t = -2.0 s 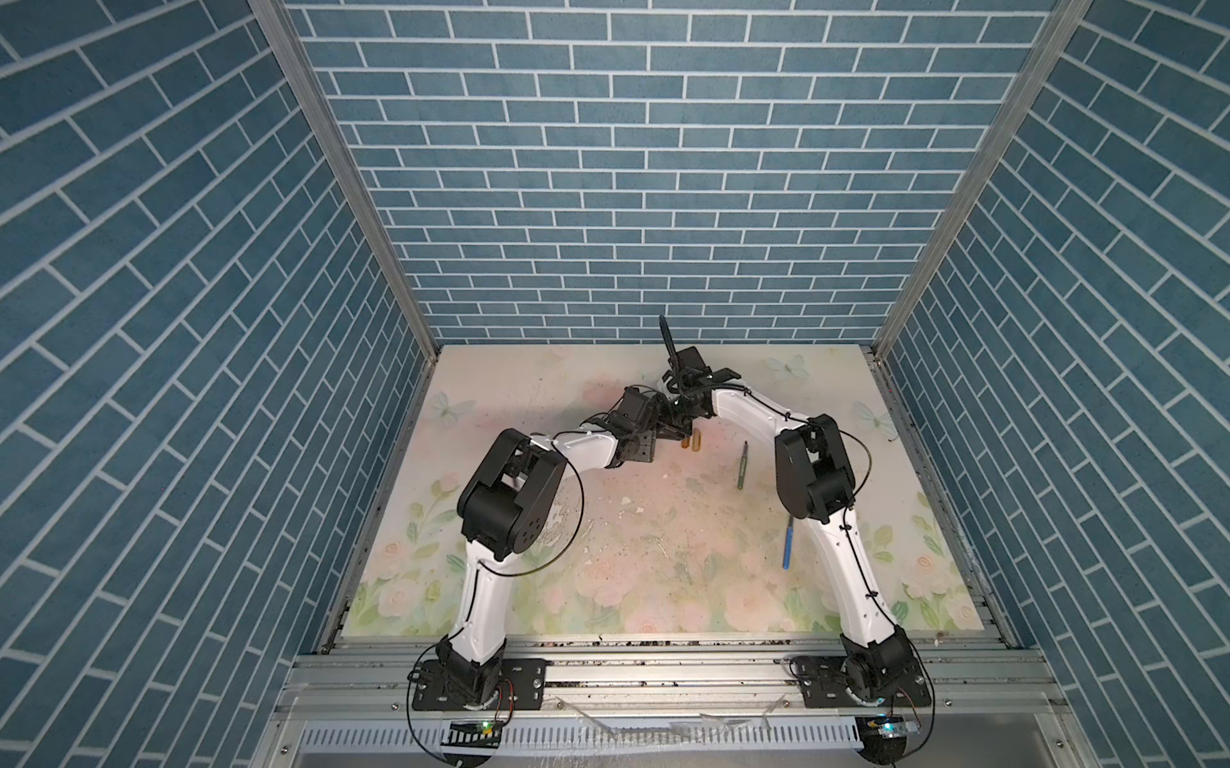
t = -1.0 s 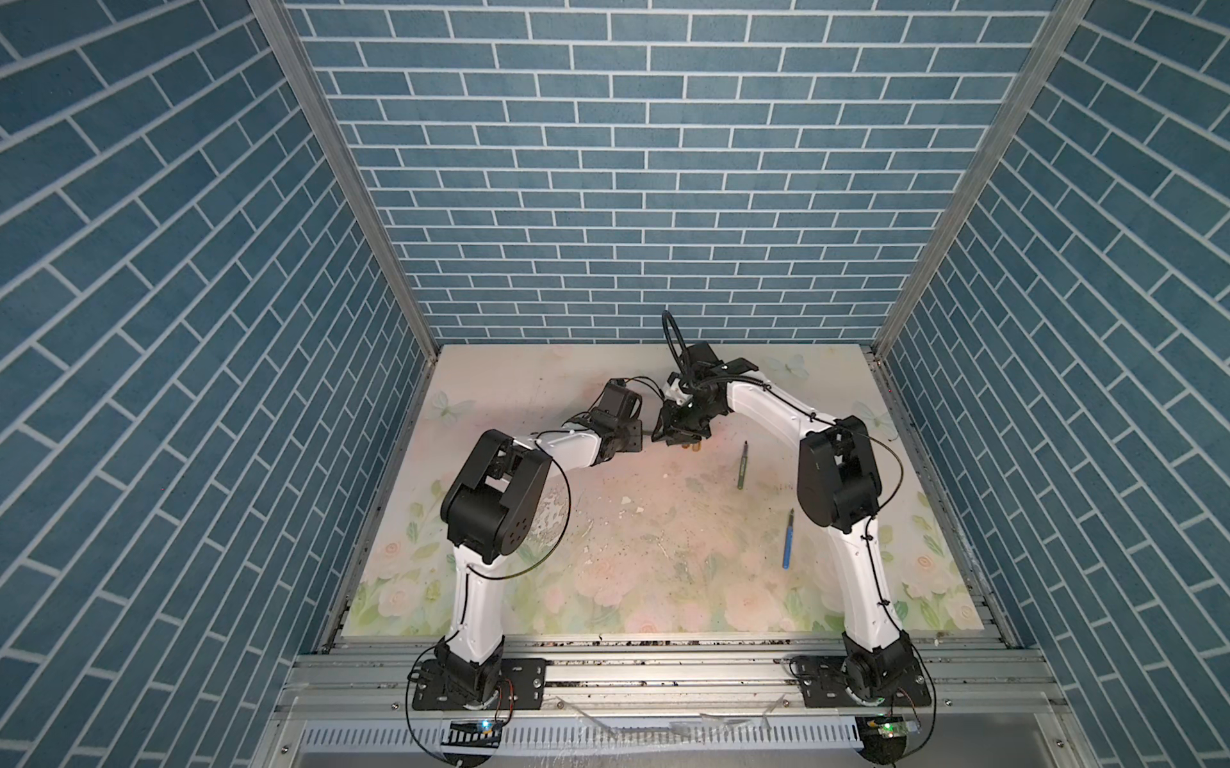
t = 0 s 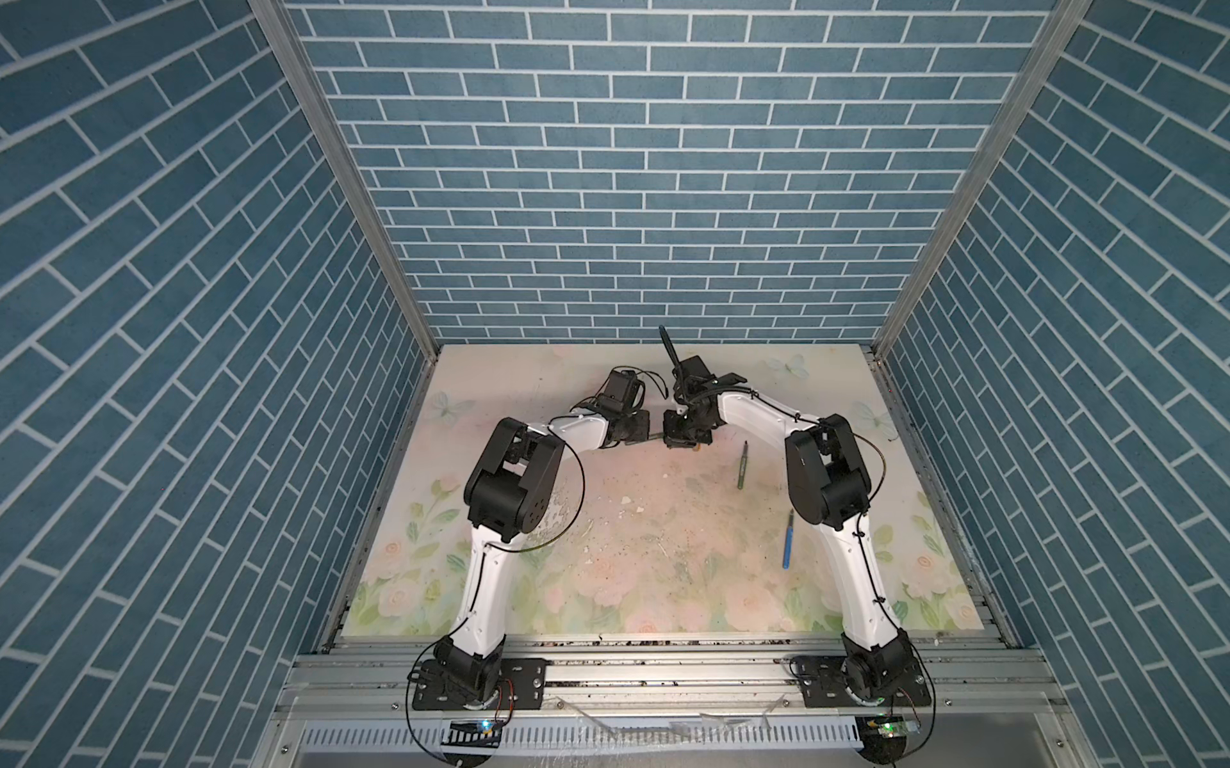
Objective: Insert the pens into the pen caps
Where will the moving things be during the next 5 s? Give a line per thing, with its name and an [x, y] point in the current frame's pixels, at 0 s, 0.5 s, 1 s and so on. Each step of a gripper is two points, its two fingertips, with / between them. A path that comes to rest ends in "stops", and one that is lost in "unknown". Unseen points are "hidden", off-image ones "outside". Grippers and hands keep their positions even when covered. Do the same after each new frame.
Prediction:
orange pen: hidden hidden [519, 501] hidden hidden hidden hidden [650, 467] [663, 461] stops
robot's left gripper: [635, 426]/[641, 426] [634, 439]/[639, 439] [586, 418]/[610, 414] [501, 510]/[527, 500] [511, 526]/[526, 520] [519, 511]/[524, 509] [545, 497]/[550, 496] [642, 489]/[646, 491] [658, 483]/[661, 485] stops
robot's right gripper: [668, 445]/[668, 445] [655, 426]/[655, 426] [668, 425]/[669, 425] [686, 446]/[693, 445] [698, 460]/[699, 460] [697, 460]/[697, 460] [699, 465]/[703, 464] [678, 473]/[694, 469] [663, 462]/[673, 460] [659, 460]/[661, 460] [656, 461]/[658, 461]

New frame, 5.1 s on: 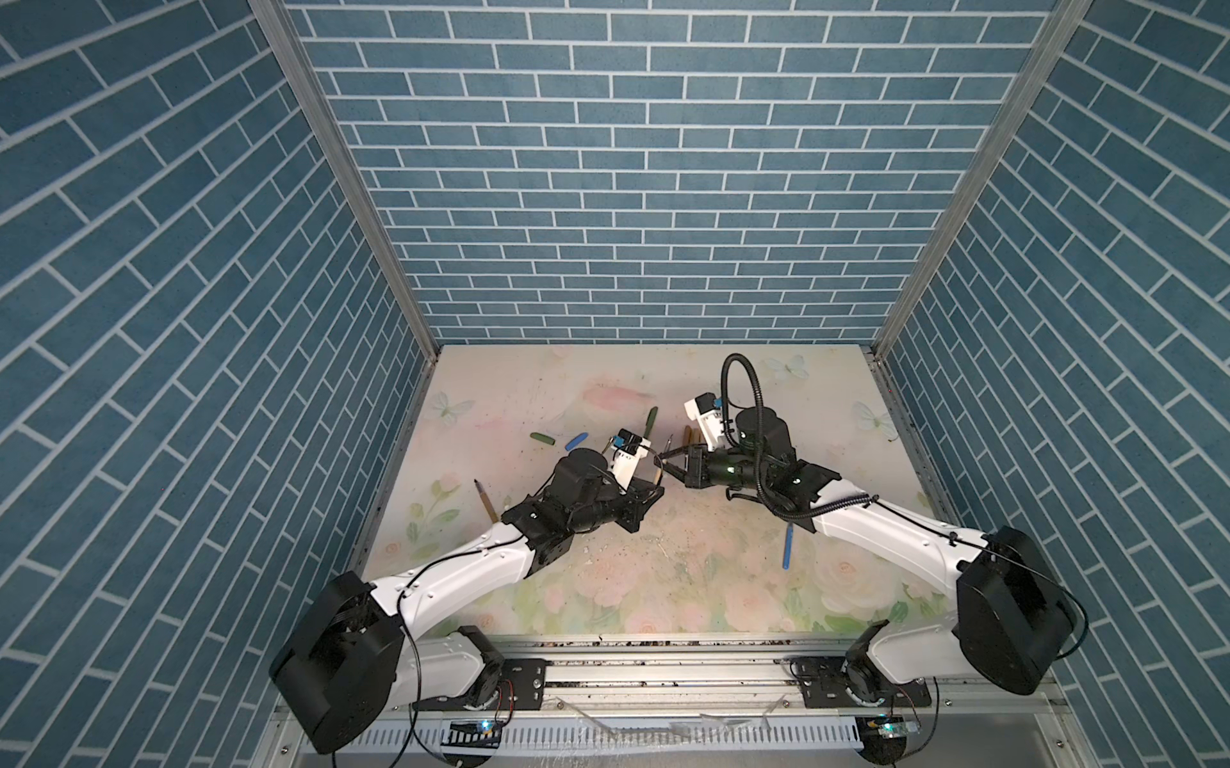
orange pen: [663, 461] [648, 464] [629, 468] [631, 469] [634, 473] stops
robot's right gripper: [655, 461]/[657, 461] [672, 447]/[681, 447] [703, 445]/[712, 446] [699, 434]/[708, 435] [697, 442]/[706, 443] [695, 441]/[704, 442] [691, 435]/[702, 437] [693, 436]/[702, 437] [700, 445]/[709, 445] stops

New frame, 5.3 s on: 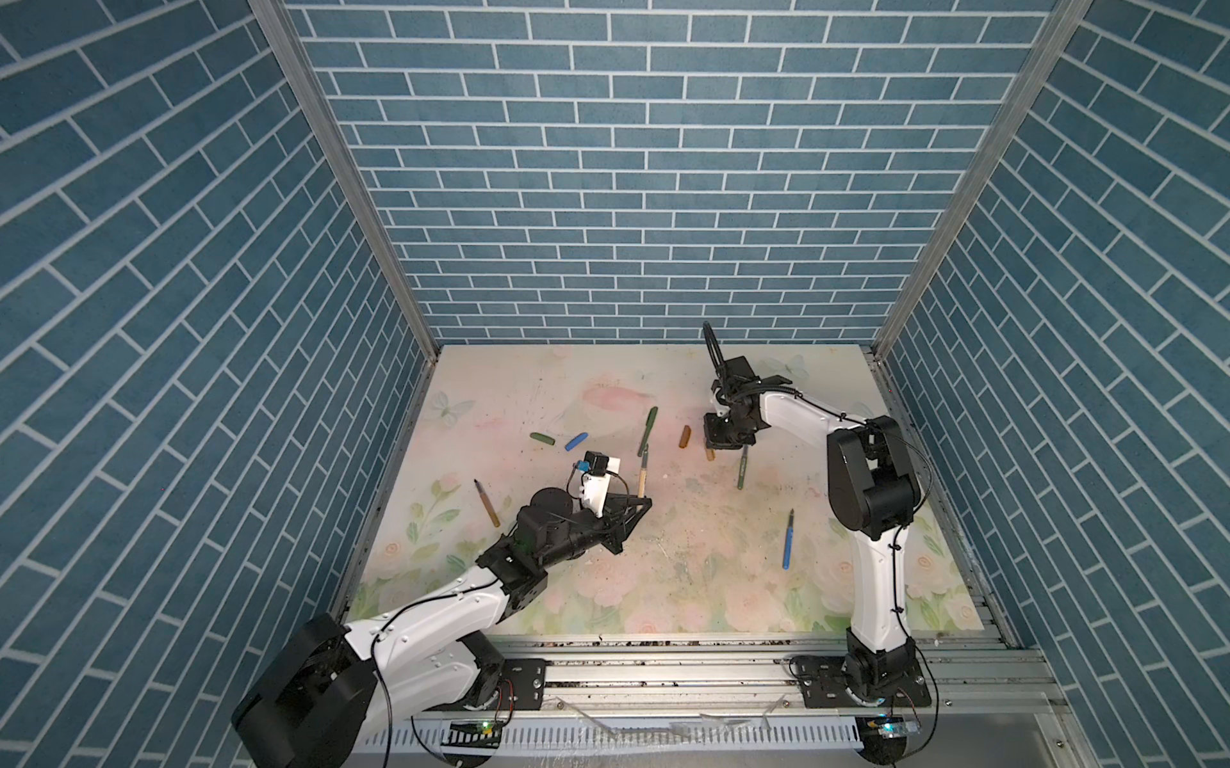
orange pen: [644, 472] [645, 472] [647, 472] [648, 472] [648, 472] [648, 472] [644, 470] [660, 464] [671, 463] stops
orange pen cap: [709, 449] [716, 448] [711, 447] [706, 447] [703, 447] [703, 445] [703, 447] [702, 419] [700, 402] [692, 404] [688, 407]
robot's left gripper: [648, 501]/[651, 503] [649, 501]/[652, 503] [650, 502]/[653, 504] [651, 501]/[654, 503] [651, 501]/[655, 503] [651, 501]/[654, 503] [648, 499]/[652, 501] [660, 491]/[663, 493] [674, 492]/[677, 494] stops
robot's right gripper: [708, 445]/[714, 445] [709, 448]/[717, 448] [707, 446]/[717, 445] [697, 443]/[708, 443] [698, 442]/[705, 442] [695, 444]/[701, 444] [699, 447]/[703, 447] [703, 414]/[707, 413] [701, 398]/[704, 397] [687, 403]/[690, 402] [686, 405]/[688, 404]

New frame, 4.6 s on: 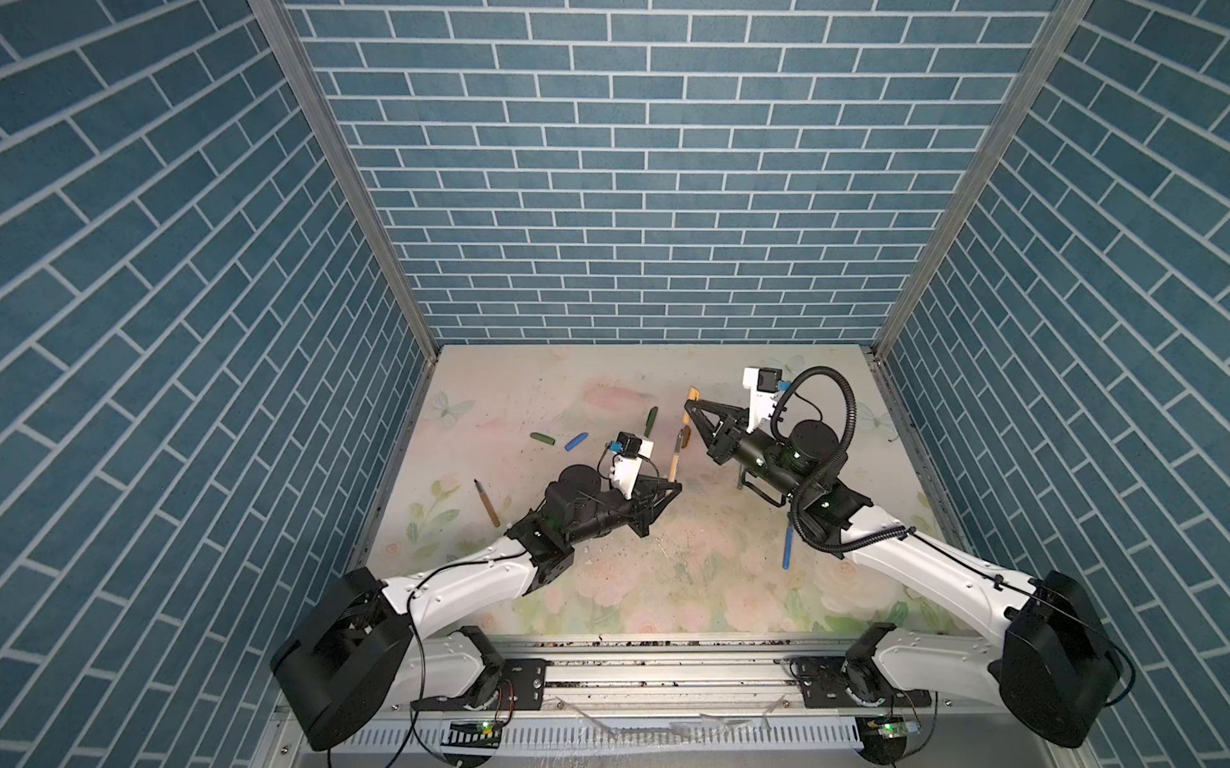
orange pen: [675, 459] [675, 459] [675, 459] [675, 458] [676, 453] [676, 447] [678, 436] [684, 413] [669, 403] [654, 432] [650, 439]
orange pen cap: [690, 405] [688, 407] [688, 410] [686, 414] [683, 422] [680, 420] [682, 409] [690, 386] [671, 376] [655, 407] [649, 414]
robot's left gripper: [678, 486]/[681, 488] [678, 487]/[682, 489] [678, 486]/[682, 489] [678, 486]/[681, 488] [680, 482]/[683, 484] [681, 472]/[684, 474] [680, 457]/[683, 459] [686, 432]/[689, 434] [678, 427]/[681, 429] [662, 462]/[665, 464] [661, 459]/[665, 461]

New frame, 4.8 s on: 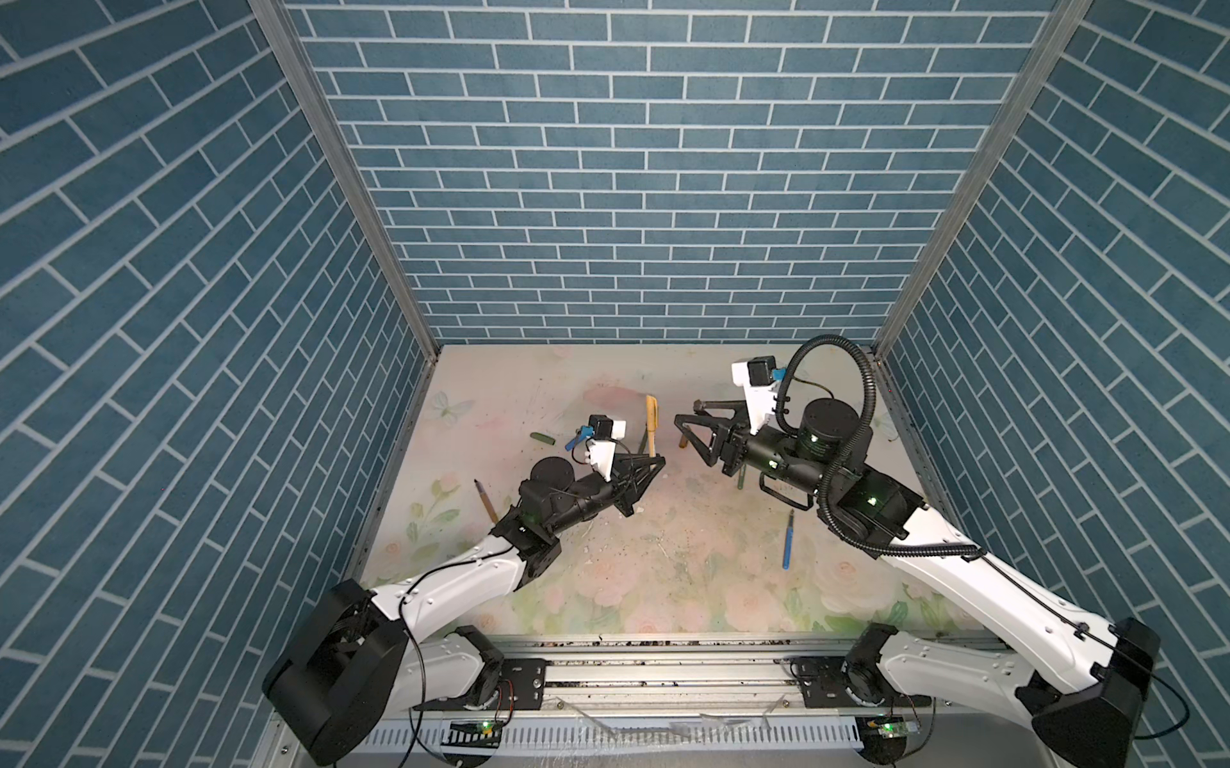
orange pen: [652, 436] [646, 445] [644, 449] [644, 447] [662, 417] [667, 415] [659, 432] stops
orange pen cap: [652, 411] [645, 420] [643, 424] [644, 422] [666, 391] [674, 393] [667, 415] stops
robot's left gripper: [661, 459]/[664, 461] [658, 467]/[661, 469] [655, 474]/[658, 476] [656, 474]/[658, 476] [597, 471]/[629, 477] [510, 489]/[556, 472] [508, 497]/[555, 481] [490, 505]/[538, 481] [480, 515]/[504, 497] [487, 510]/[499, 505] [487, 511]/[493, 508]
robot's right gripper: [677, 418]/[694, 406] [672, 435]/[684, 428] [655, 454]/[667, 447] [639, 453]/[641, 451] [657, 406]/[660, 406] [665, 425]/[668, 426] [659, 429]/[666, 431] [667, 411]/[675, 414] [692, 466]/[697, 467] stops

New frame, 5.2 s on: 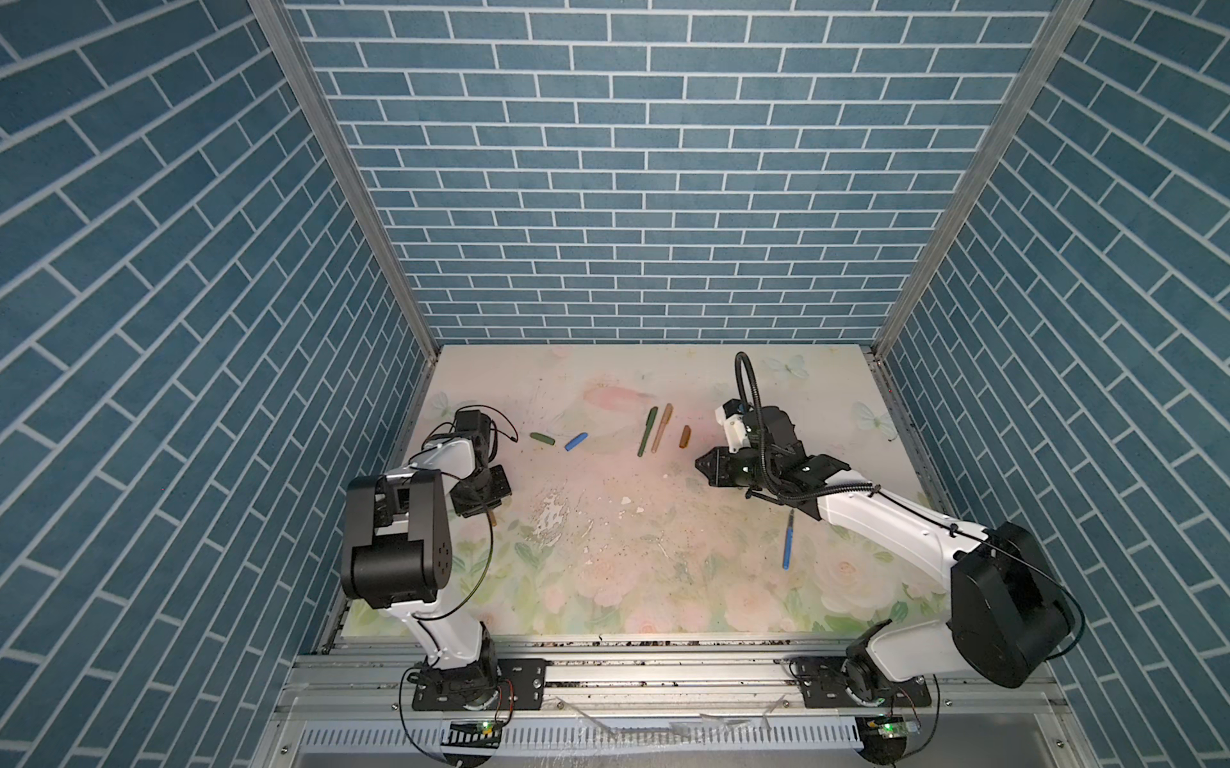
brown pen: [486, 503] [521, 486] hidden [671, 417] [671, 415] [672, 413] [675, 413] [664, 408] [637, 395] stops
robot's left gripper: [488, 509]/[493, 507] [523, 492]/[528, 491] [618, 441]/[623, 443] [669, 431]/[672, 433] [669, 427]/[673, 430] [667, 426]/[681, 437] [676, 440]/[680, 443] [658, 432]/[662, 434] [635, 412]/[639, 414] [640, 415]/[644, 417] [644, 418]/[648, 420]
robot's right gripper: [696, 463]/[700, 463] [699, 459]/[702, 459] [719, 450]/[727, 450] [695, 432]/[709, 428] [671, 413]/[680, 410] [666, 412]/[668, 411] [668, 413]/[670, 412] [686, 409]/[694, 407] [694, 430]/[703, 431] [688, 428]/[696, 430] [684, 434]/[692, 435]

